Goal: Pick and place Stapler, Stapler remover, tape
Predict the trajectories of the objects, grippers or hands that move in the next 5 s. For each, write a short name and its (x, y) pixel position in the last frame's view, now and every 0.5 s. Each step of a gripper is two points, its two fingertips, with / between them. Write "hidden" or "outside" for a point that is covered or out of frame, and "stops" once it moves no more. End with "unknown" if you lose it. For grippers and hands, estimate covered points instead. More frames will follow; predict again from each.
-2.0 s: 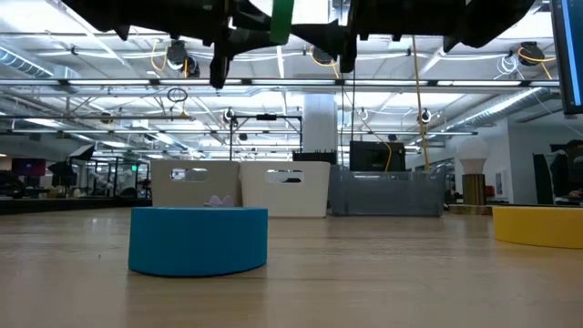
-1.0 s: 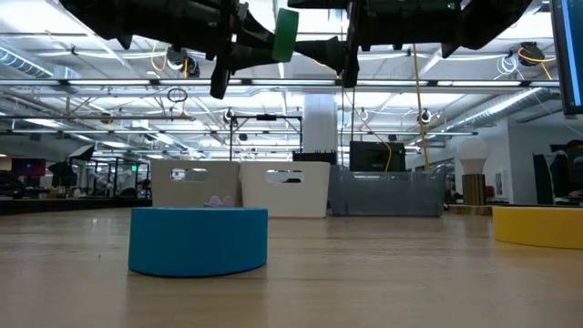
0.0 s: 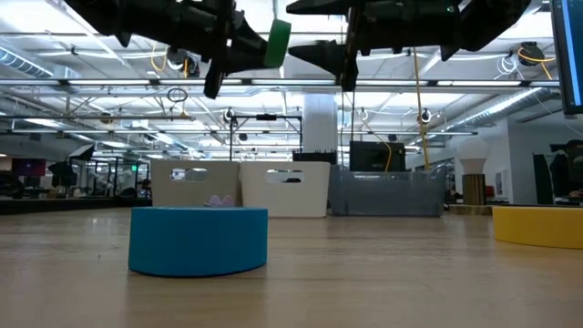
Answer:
green tape roll: (277, 44) (278, 34) (282, 29) (283, 30) (284, 31) (283, 28) (299, 31) (301, 39) (306, 45) (323, 56) (361, 105)
robot's left gripper: (280, 59)/(282, 55) (282, 52)/(283, 48) (286, 47)/(287, 42) (287, 48)/(288, 43) (288, 51)/(289, 46) (289, 52)/(290, 47) (299, 54)/(300, 49) (301, 67)/(303, 62) (299, 78)/(304, 66) (253, 97)/(258, 78) (225, 95)/(229, 77)
robot's right gripper: (288, 12)/(290, 51) (288, 9)/(289, 49) (288, 6)/(289, 44) (288, 8)/(289, 44) (288, 4)/(289, 40) (289, 4)/(289, 35) outside/(284, 6) (284, 3)/(283, 13) (285, 12)/(285, 17) (292, 19)/(292, 24) (340, 107)/(341, 109)

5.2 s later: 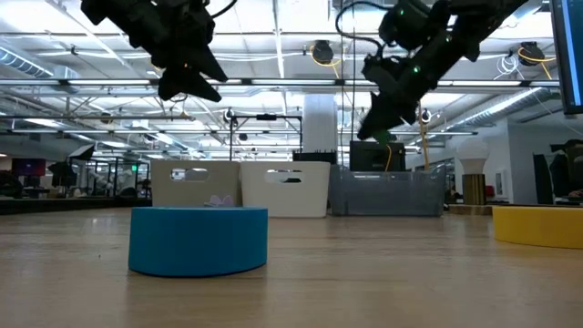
robot's left gripper: (222, 99)/(227, 82) (222, 102)/(228, 85) (221, 102)/(227, 86) (221, 102)/(227, 86) (222, 102)/(227, 86) (222, 102)/(227, 86) (221, 97)/(225, 80) (222, 69)/(219, 43) (175, 55)/(161, 25) (144, 52)/(126, 23) (133, 59)/(116, 32)
robot's right gripper: (357, 135)/(358, 136) (380, 180)/(381, 180) (389, 198)/(390, 197) (390, 198)/(392, 197) (395, 200)/(398, 198) (390, 175)/(394, 174) (393, 94)/(390, 105) (457, 79)/(444, 98) (506, 150)/(490, 160) (529, 154)/(510, 164) (544, 192)/(525, 202)

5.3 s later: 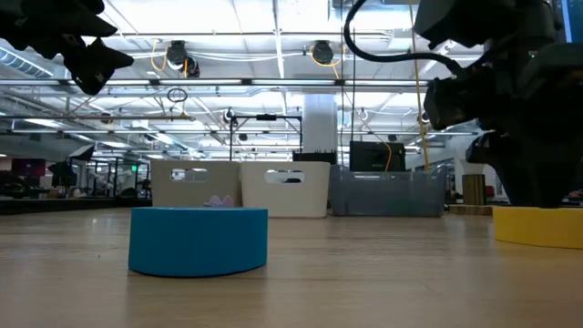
yellow tape roll: (548, 226) (552, 226) (475, 142) (386, 41) (370, 79) (376, 143) (400, 166) (410, 179) (412, 190) (412, 195) (412, 196)
robot's right gripper: (549, 214)/(529, 221) (548, 239)/(533, 242) (477, 187)/(476, 190) (366, 39)/(366, 43) (359, 85)/(360, 86) (372, 148)/(374, 148) (401, 176)/(401, 175) (405, 181)/(406, 180) (407, 196)/(407, 195) (407, 198)/(407, 196) (406, 193)/(406, 191)

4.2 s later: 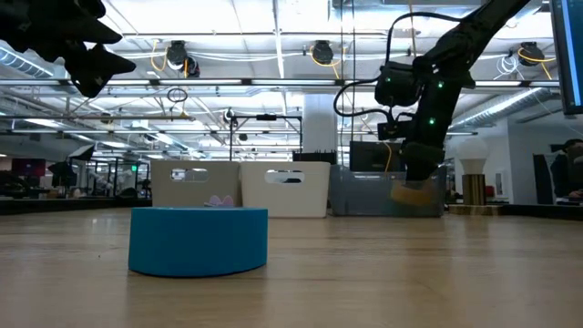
robot's left gripper: (135, 67)/(120, 41) (134, 68)/(120, 43) (134, 70)/(120, 45) (135, 66)/(123, 38) (144, 37)/(132, 5) (159, 1)/outside outside outside (200, 31)/outside (189, 135)/(198, 93) (188, 197)/(201, 171)
robot's right gripper: (407, 197)/(407, 196) (405, 197)/(405, 195) (407, 194)/(407, 190) (402, 158)/(405, 156) (401, 87)/(407, 99) (425, 44)/(426, 60) (446, 51)/(444, 71) (463, 49)/(456, 71) (468, 57)/(461, 79) (467, 63)/(460, 85) (467, 64)/(461, 86)

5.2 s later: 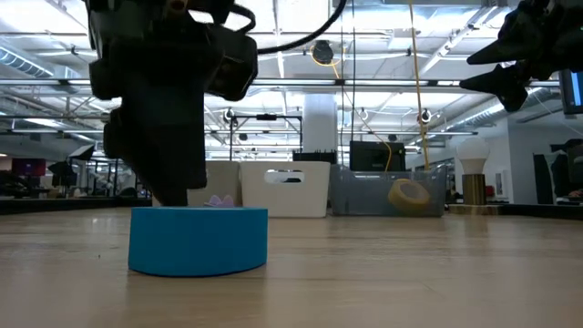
blue tape roll: (198, 241) (196, 240) (188, 236) (221, 153) (292, 77) (347, 18) (341, 30) (339, 35) (338, 38) (337, 40) (340, 53)
robot's left gripper: (187, 212)/(201, 189) (183, 239)/(199, 220) (183, 243)/(193, 233) (220, 186)/(223, 181) (341, 18)/(343, 12) (342, 32)/(344, 27) (335, 45)/(336, 41) (333, 47)/(335, 43) (333, 47)/(335, 43) (331, 54)/(333, 50) (331, 51)/(333, 48)
robot's right gripper: (467, 64)/(461, 86) (468, 66)/(461, 87) (468, 66)/(461, 87) (467, 54)/(460, 81) outside/(445, 31) (415, 8)/(403, 36) (372, 15)/(365, 41) (362, 11)/(356, 37) (351, 16)/(345, 42) (344, 14)/(339, 38) (343, 21)/(341, 26)

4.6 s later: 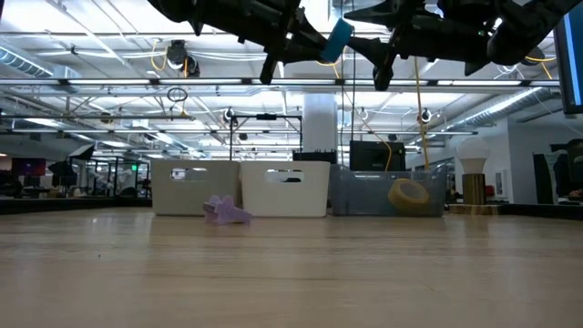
blue tape roll: (337, 41) (341, 55) (345, 70) (351, 101) (357, 136) (358, 171) (357, 187) (357, 188) (357, 189) (358, 196) (358, 201)
robot's left gripper: (331, 54)/(333, 50) (331, 53)/(334, 47) (306, 82)/(317, 66) (261, 96)/(273, 83) (264, 94)/(274, 82) (262, 78)/(271, 66) (231, 82)/(238, 65) (214, 82)/(220, 63) (213, 86)/(219, 67) (211, 91)/(216, 73) (210, 94)/(215, 76)
robot's right gripper: (344, 16)/(339, 36) (343, 21)/(341, 26) (342, 45)/(342, 49) (352, 100)/(353, 103) (354, 134)/(354, 134) (360, 176)/(360, 175) (354, 184)/(354, 184) (353, 184)/(353, 184) (353, 186)/(353, 186) (355, 197)/(355, 196) (354, 198)/(354, 197)

